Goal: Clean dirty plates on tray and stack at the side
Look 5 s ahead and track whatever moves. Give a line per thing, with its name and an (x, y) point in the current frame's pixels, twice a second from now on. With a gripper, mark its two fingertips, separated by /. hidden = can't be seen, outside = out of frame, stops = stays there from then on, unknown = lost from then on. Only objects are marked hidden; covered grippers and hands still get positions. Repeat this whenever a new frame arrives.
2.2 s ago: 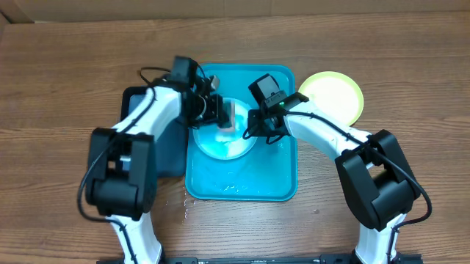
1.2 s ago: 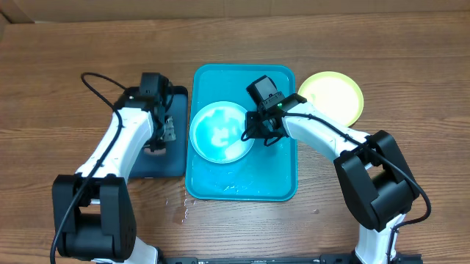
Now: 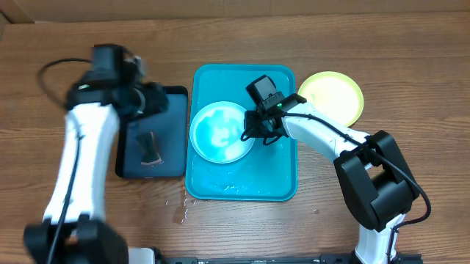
light blue plate: (222, 132) (221, 126) (210, 103) (173, 100) (161, 82) (152, 72) (144, 68) (129, 65) (125, 56) (123, 51) (123, 48)
robot's left gripper: (139, 106)/(164, 96) (104, 106)/(136, 88) stops
robot's right gripper: (251, 129)/(256, 129) (253, 130)/(253, 130) (246, 102)/(247, 102) (207, 97)/(207, 97) (199, 77)/(199, 77) (191, 74)/(191, 74) (184, 57)/(184, 57) (164, 55)/(164, 55) (164, 51)/(164, 51) (161, 47)/(161, 47) (162, 46)/(162, 46)

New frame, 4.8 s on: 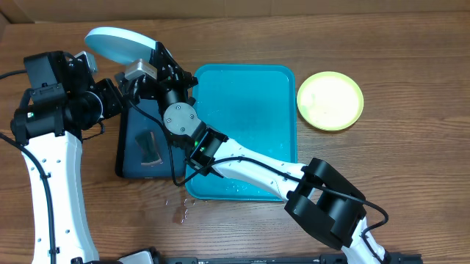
light blue plate: (123, 48) (123, 48) (123, 48) (126, 51) (126, 51) (144, 55) (163, 59) (191, 57) (267, 46) (345, 69) (339, 81)
robot's right gripper: (162, 46)/(162, 46) (162, 46)/(162, 46) (162, 47)/(162, 46) (162, 49)/(163, 49) (163, 49)/(163, 49) (163, 49)/(163, 49) (183, 73)/(183, 73) (222, 57)/(222, 57) (311, 53)/(311, 53) (381, 94)/(381, 94) (363, 113)/(363, 113)

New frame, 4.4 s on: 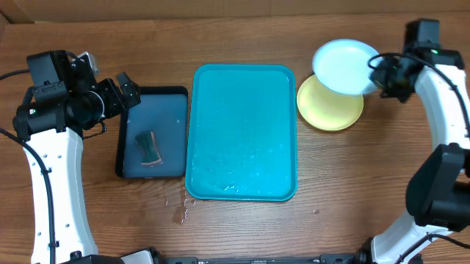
light blue plate: (347, 67) (341, 79) (335, 91) (330, 100) stops
robot's right gripper: (379, 86)/(379, 86) (365, 108)/(365, 108) (348, 112)/(373, 128) (340, 124)/(368, 135) (324, 120)/(353, 127) (324, 114)/(353, 120) (324, 114)/(353, 120) (325, 111)/(355, 116) (355, 85)/(397, 82) (392, 155)/(458, 138) (409, 190)/outside

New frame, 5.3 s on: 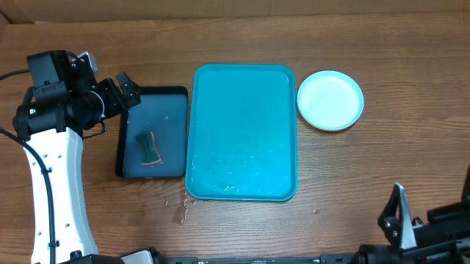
robot's left gripper: (105, 107)/(138, 89) (105, 107)/(138, 89) (105, 107)/(138, 89) (105, 107)/(138, 89) (105, 107)/(138, 89) (105, 107)/(138, 89) (110, 105)/(143, 88) (113, 114)/(161, 115) (83, 199)/(140, 205) (82, 165)/(140, 174) (94, 156)/(149, 167)
robot's right gripper: (399, 179)/outside (357, 147)/(404, 135) (337, 151)/(374, 145) (339, 151)/(379, 144) stops

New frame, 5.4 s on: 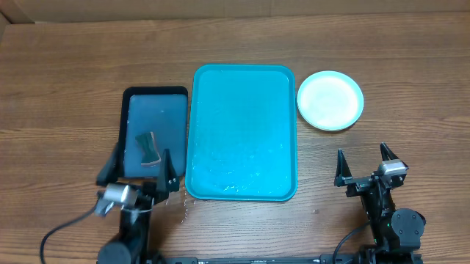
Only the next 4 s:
robot's left gripper: (124, 142)/(166, 148) (133, 155)/(171, 154) stops

